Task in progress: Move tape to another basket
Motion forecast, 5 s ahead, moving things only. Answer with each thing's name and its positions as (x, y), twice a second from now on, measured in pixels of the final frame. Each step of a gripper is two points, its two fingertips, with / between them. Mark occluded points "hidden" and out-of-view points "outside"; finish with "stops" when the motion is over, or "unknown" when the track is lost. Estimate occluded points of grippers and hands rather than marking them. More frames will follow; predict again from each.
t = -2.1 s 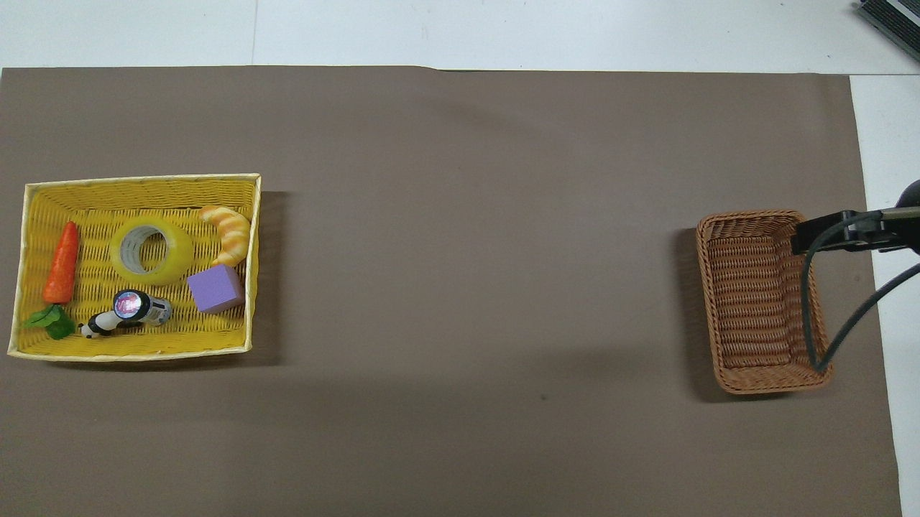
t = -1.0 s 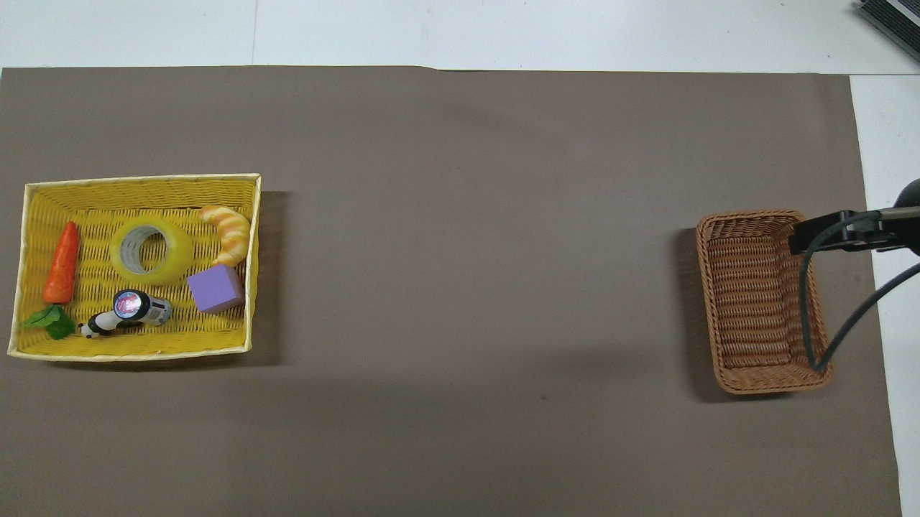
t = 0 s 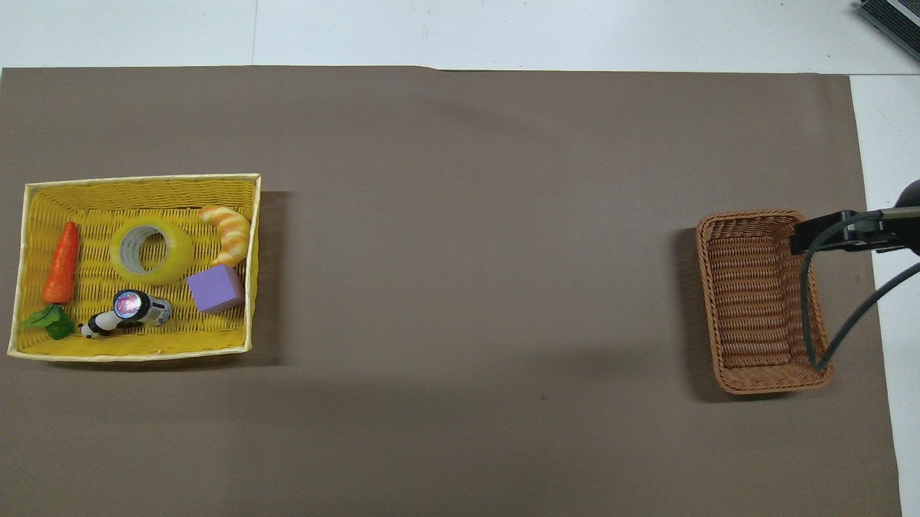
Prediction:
yellow tape roll: (151, 250) (151, 250) (151, 250) (151, 250) (151, 250) (151, 250) (151, 259) (150, 251) (207, 235) (321, 246) (412, 262)
robot's left gripper: outside (15, 241)/outside (79, 230)/(7, 218) (119, 234)/(57, 225) (135, 238)/(81, 231) (135, 249)/(95, 244) (129, 256)/(118, 254) (128, 248)/(116, 246) (171, 228)/(158, 226) (313, 246)/(301, 245) (394, 258)/(382, 259)
robot's right gripper: (882, 242)/(800, 244) (872, 242)/(792, 244) (856, 245)/(780, 245) (843, 242)/(778, 234) (749, 228)/(693, 221) (671, 224)/(622, 215) (634, 227)/(589, 215) (596, 233)/(550, 221) (595, 234)/(549, 222) (593, 235)/(549, 222) (567, 261)/(523, 249)

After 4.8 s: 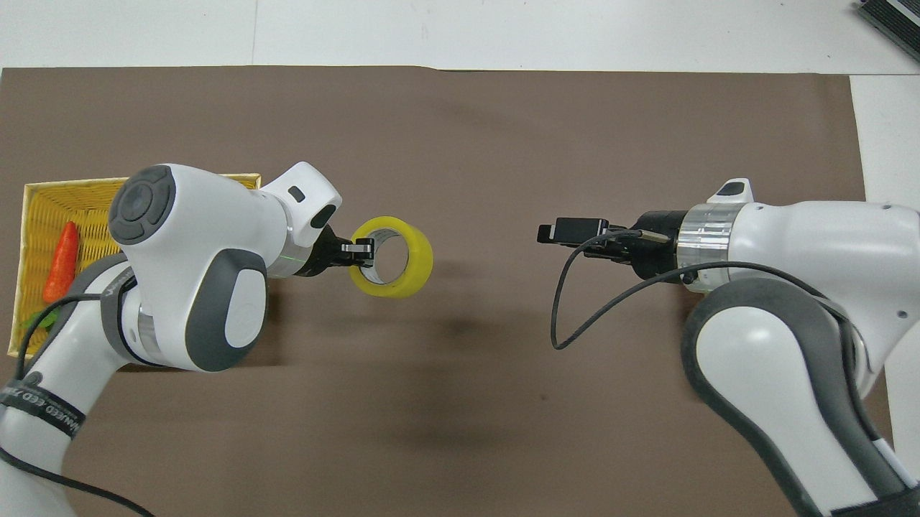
yellow tape roll: (390, 257) (446, 270) (465, 269) (475, 265) (475, 256) (481, 246) (515, 237) (573, 229) (647, 225) (721, 242) (748, 271)
robot's left gripper: (369, 257)/(357, 257) (423, 270)/(411, 271) (447, 275)/(434, 277) (453, 266)/(441, 268) (456, 246)/(434, 250) (427, 216)/(372, 229) (284, 212)/(222, 214) (115, 196)/(41, 187) outside outside outside
robot's right gripper: (586, 249)/(542, 236) (535, 266)/(490, 257) (518, 265)/(473, 255) (495, 263)/(477, 257) (486, 255)/(486, 255) (487, 254)/(487, 254) (529, 241)/(529, 241) (579, 235)/(579, 235) (661, 230)/(661, 230) (740, 244)/(740, 244) (776, 277)/(776, 277)

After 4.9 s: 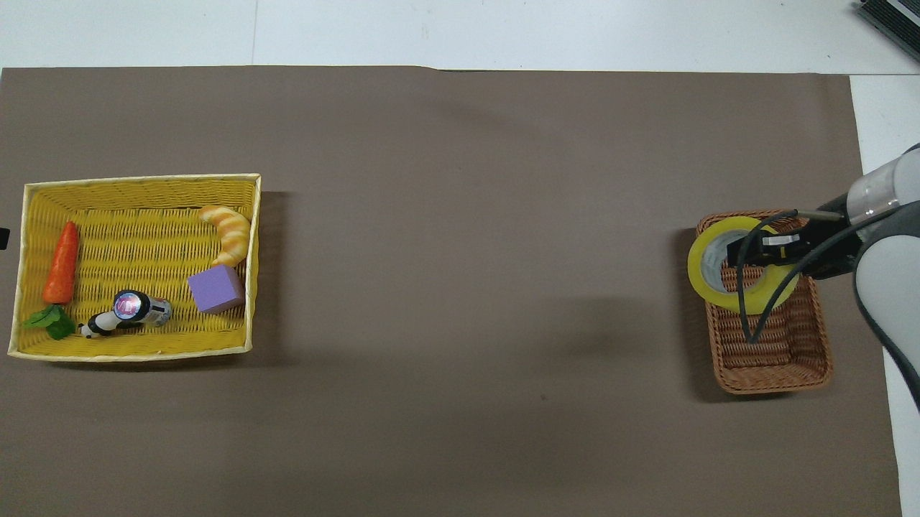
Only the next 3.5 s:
yellow tape roll: (743, 266) (764, 287) (763, 298) (771, 299) stops
robot's right gripper: (763, 271)/(763, 271) (786, 291)/(786, 291) (784, 301)/(784, 301) (801, 298)/(759, 294) (849, 265)/(787, 261) (830, 229)/(763, 225) (850, 215)/(772, 215) (912, 252)/(823, 257)

